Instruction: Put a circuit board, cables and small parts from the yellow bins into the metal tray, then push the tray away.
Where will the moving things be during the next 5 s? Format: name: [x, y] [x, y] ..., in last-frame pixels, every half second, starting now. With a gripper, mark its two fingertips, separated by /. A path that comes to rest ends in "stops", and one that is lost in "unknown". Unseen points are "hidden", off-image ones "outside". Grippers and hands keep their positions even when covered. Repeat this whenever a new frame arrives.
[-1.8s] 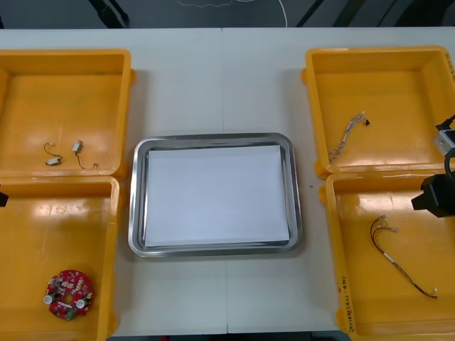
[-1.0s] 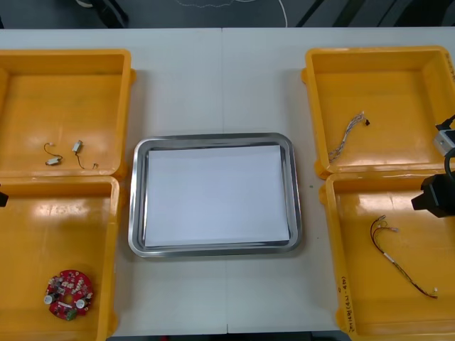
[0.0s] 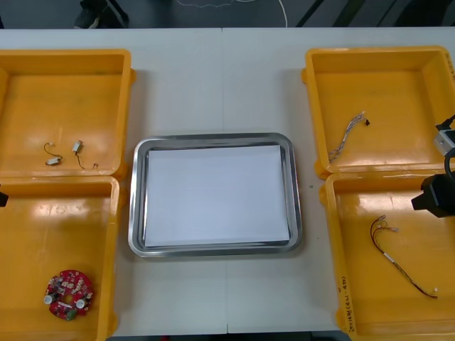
robot's left gripper: [9, 201]/outside [9, 201]/outside [9, 201]/outside [9, 201]/outside [9, 201]/outside [9, 201]/outside [9, 201]/outside [11, 208]/outside [26, 237]/[2, 231] [24, 269]/outside [27, 287]/[10, 271]
robot's right gripper: [409, 206]/[433, 204] [409, 206]/[433, 204] [409, 206]/[433, 204] [409, 206]/[433, 204] [409, 206]/[433, 204] [409, 206]/[433, 204] [409, 206]/[433, 204] [410, 218]/[433, 215] [420, 222]/[441, 213] [415, 253]/[435, 243] [393, 259]/[411, 247]

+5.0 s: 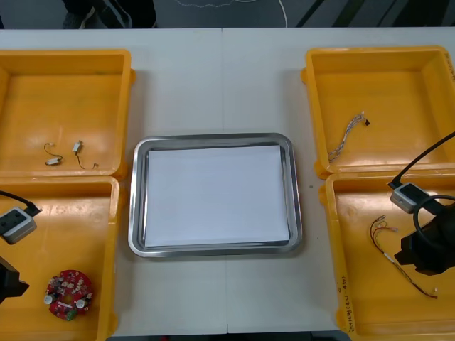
red round circuit board: [69, 295] [69, 295] [69, 295] [69, 295] [69, 295] [69, 295] [69, 295] [69, 295] [68, 294] [70, 292] [64, 267]
long multicolored cable: [395, 257] [395, 257] [395, 257] [395, 257] [395, 257] [395, 257] [395, 257] [398, 259] [401, 261] [413, 260] [415, 255]
robot's left gripper: [27, 287]/[10, 271] [42, 290]/[23, 276] [46, 290]/[27, 277] [51, 294]/[32, 281] [57, 299]/[38, 287] [61, 301]/[43, 288] [60, 305]/[42, 292] [61, 303]/[43, 291] [56, 298]/[50, 295] [58, 298]/[53, 294] [52, 273]/[47, 270]
robot's right gripper: [393, 259]/[411, 247] [387, 257]/[403, 243] [388, 261]/[404, 247] [385, 267]/[401, 252] [384, 267]/[400, 252] [384, 267]/[399, 253] [376, 265]/[392, 251] [384, 258]/[386, 256] [385, 257]/[386, 256] [402, 261]/[403, 260] [403, 250]/[404, 249]

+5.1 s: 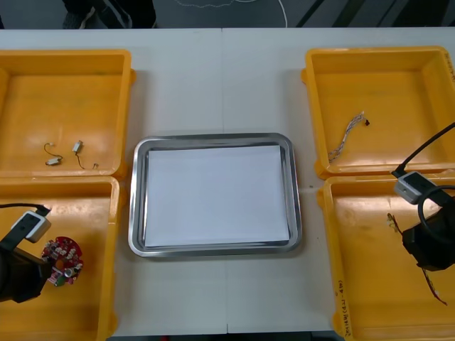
red round circuit board: [62, 261] [57, 252] [54, 246] stops
long multicolored cable: [414, 254] [390, 241] [370, 230] [365, 228] [361, 226] stops
robot's left gripper: [52, 267]/[46, 264] [45, 251]/[39, 248] [44, 253]/[36, 249] [49, 255]/[29, 245] [39, 241]/[18, 229] [51, 255]/[32, 243] [63, 265]/[45, 251] [65, 271]/[48, 257] [67, 273]/[50, 260] stops
robot's right gripper: [402, 248]/[403, 247] [383, 229]/[385, 228] [358, 218]/[359, 218] [353, 215]/[354, 215] stops

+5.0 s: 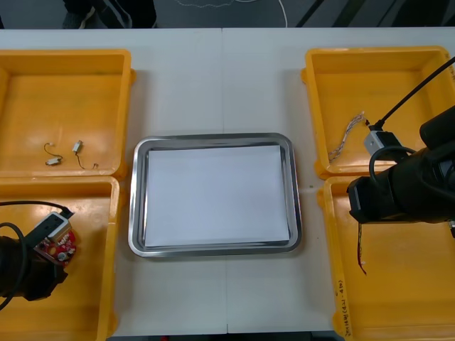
red round circuit board: [55, 247] [56, 247] [57, 247] [39, 246] [17, 230] [28, 193] [53, 183] hidden hidden hidden hidden
robot's left gripper: [67, 275]/[51, 263] [66, 274]/[52, 264] [61, 270]/[59, 268] [42, 269]/[40, 267] [25, 259]/[21, 259] [42, 221]/[39, 221] [71, 209]/[67, 209] [122, 218]/[118, 219] [156, 219]/[152, 219] [170, 220]/[167, 220] [180, 235]/[176, 235]

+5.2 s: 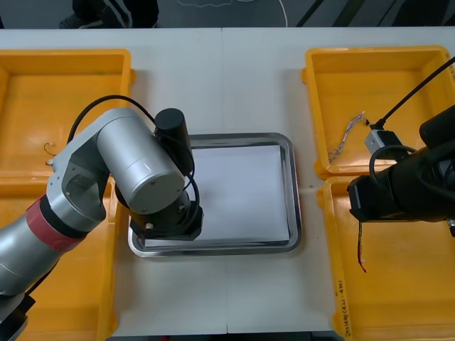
long multicolored cable: [360, 222] [360, 221] [361, 220] [361, 220] [361, 220] [362, 220] [363, 219] [360, 209] [340, 202] [312, 201] [283, 199]
robot's left gripper: [179, 237]/[176, 237] [180, 240]/[177, 240] [186, 242]/[183, 242] [198, 240]/[178, 239] [203, 234]/[178, 233] [196, 206]/[170, 205] [158, 168]/[132, 171] [116, 148]/[89, 152] [89, 127]/[62, 132] [64, 125]/[36, 128] [46, 133]/[19, 135]
robot's right gripper: [352, 211]/[353, 211] [353, 210]/[354, 210] [353, 210]/[354, 210] [353, 209]/[355, 209] [353, 209]/[355, 209] [353, 209]/[355, 209] [353, 210]/[354, 210] [351, 205]/[352, 205] [338, 187]/[339, 186] [304, 189]/[304, 188] [275, 195]/[275, 194]

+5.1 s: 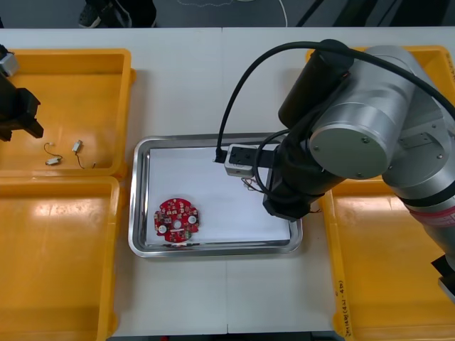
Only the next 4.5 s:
long multicolored cable: [277, 199] [260, 208] [245, 216] [242, 215] stops
robot's left gripper: [44, 136]/[17, 139] [49, 138]/[26, 136] [60, 144]/[38, 143] [56, 146]/[34, 145] [69, 155]/[49, 154] [71, 158]/[52, 157] [70, 159]/[51, 159] [65, 161]/[57, 161] [60, 161]/[60, 161] [59, 162]/[59, 162]
robot's right gripper: [270, 199]/[270, 198] [246, 208]/[246, 207] [235, 219]/[235, 218] [231, 223]/[231, 221] [234, 220]/[234, 219] [234, 229]/[233, 208] [240, 231]/[239, 208] [248, 188]/[250, 165] [262, 164]/[273, 143] [292, 138]/[311, 124]

